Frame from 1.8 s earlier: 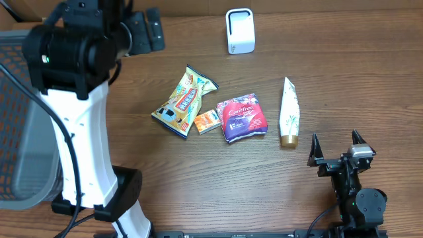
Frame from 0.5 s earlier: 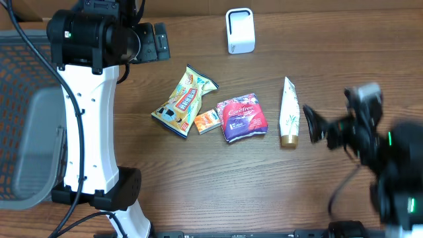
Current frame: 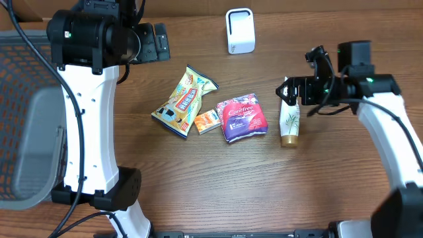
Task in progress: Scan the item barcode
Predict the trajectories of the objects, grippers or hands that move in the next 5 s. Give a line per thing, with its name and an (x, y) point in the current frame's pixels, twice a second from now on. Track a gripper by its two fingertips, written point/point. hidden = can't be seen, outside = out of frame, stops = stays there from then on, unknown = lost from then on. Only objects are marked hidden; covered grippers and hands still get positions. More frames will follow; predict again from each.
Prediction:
white tube with gold cap: (290, 114) (290, 114) (290, 114) (277, 116) (276, 117) (277, 117) (287, 116) (301, 109) (300, 109) (296, 102) (291, 94)
robot's right gripper: (278, 92)/(304, 92) (294, 105)/(301, 107) (291, 107)/(296, 109) (277, 112)/(283, 113) (278, 106)/(298, 107) (271, 122)/(284, 122) (297, 119)/(297, 119) (300, 111)/(309, 112) (293, 104)/(310, 107) (297, 107)/(305, 108) (298, 104)/(299, 104)

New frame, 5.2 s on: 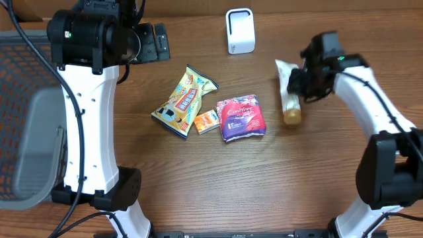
white tube with gold cap: (289, 91) (288, 79) (286, 67) (285, 67) (276, 71) (262, 50) (247, 29) (250, 22) (251, 23) (245, 29) (306, 28)
robot's right gripper: (288, 86)/(289, 87) (287, 68)/(287, 68) (287, 65)/(287, 65) (287, 65)/(287, 65) (274, 66)/(274, 66) (250, 22)/(250, 22) (249, 22)/(249, 22) (253, 18)/(253, 18) (252, 18)/(252, 18) (243, 32)/(243, 32) (306, 6)/(306, 7)

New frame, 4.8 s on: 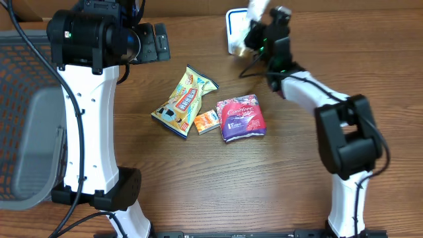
white tube with gold cap: (251, 25) (390, 32) hidden hidden (422, 123) (422, 123) hidden hidden hidden hidden hidden
robot's left gripper: (119, 56)/(161, 48) (119, 56)/(161, 48) (119, 56)/(161, 48) (119, 56)/(161, 48) (119, 56)/(161, 48) (119, 56)/(161, 48) (119, 55)/(161, 48) (133, 48)/(172, 38) (211, 96)/(232, 95) (218, 101)/(232, 100) (211, 103)/(224, 101)
robot's right gripper: (258, 20)/(258, 21) (398, 38)/(398, 38) outside outside outside (273, 84)/(299, 92) (283, 83)/(313, 89) (315, 72)/(345, 83) (312, 69)/(340, 80) stops

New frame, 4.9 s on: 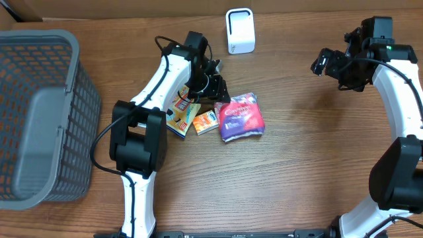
pink and purple Carefree pack: (240, 117) (242, 118) (243, 119) (232, 98) (218, 86) (220, 86) (243, 94) (258, 105) (261, 107) stops
robot's left gripper: (214, 102)/(226, 101) (212, 105)/(224, 103) (227, 110)/(228, 109) (218, 93)/(218, 93) (201, 68)/(201, 68) (219, 78)/(219, 78) (240, 100)/(240, 101) (269, 127)/(273, 128) (215, 80)/(248, 78) (179, 90)/(210, 83) (178, 90)/(208, 81)
robot's right gripper: (311, 68)/(339, 80) (311, 69)/(339, 80) (311, 70)/(339, 81) (311, 70)/(339, 81) (315, 70)/(344, 82) (318, 74)/(347, 86) (355, 62)/(385, 80) (354, 60)/(381, 79) (310, 60)/(332, 69) (280, 94)/(297, 97) (283, 105)/(287, 105)

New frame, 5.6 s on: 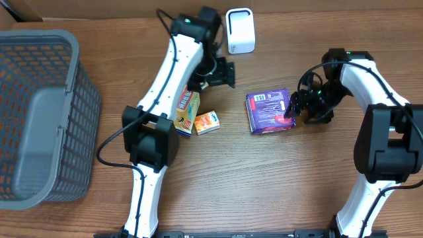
pink and purple Carefree pack: (270, 111) (270, 111) (271, 111) (272, 111) (273, 111) (272, 110) (273, 113) (273, 113) (287, 108) (292, 106) (283, 109)
robot's left gripper: (206, 92)/(233, 87) (232, 108)/(245, 107) (247, 116)/(247, 116) (248, 109)/(248, 109) (205, 102)/(230, 93) (198, 103)/(225, 95) stops
robot's right gripper: (285, 116)/(304, 122) (293, 96)/(314, 102) (292, 99)/(307, 103) (289, 100)/(305, 105) (288, 106)/(303, 111) (286, 110)/(300, 116) (290, 107)/(304, 112) (288, 113)/(295, 116) (295, 109)/(295, 109) (330, 107)/(330, 107) (325, 107)/(325, 107)

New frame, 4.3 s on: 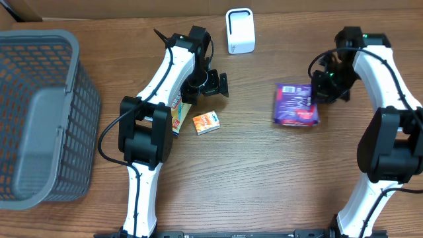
pink and purple Carefree pack: (296, 104) (287, 108) (278, 111) (274, 105) (323, 109) (343, 117) (325, 118) (293, 109) (287, 107) stops
robot's left gripper: (198, 103)/(226, 96) (199, 103)/(227, 96) (199, 103)/(226, 96) (208, 103)/(226, 98) (214, 105)/(235, 102) (214, 105)/(236, 102) (213, 106)/(236, 102) (211, 107)/(238, 103) stops
robot's right gripper: (314, 103)/(314, 103) (332, 109)/(332, 109) (295, 103)/(296, 103) (283, 97)/(283, 97) (336, 96)/(336, 96) (358, 104)/(358, 104) (322, 106)/(322, 106) (282, 104)/(299, 103) (310, 84)/(337, 92) (303, 94)/(316, 103) (299, 101)/(308, 109)

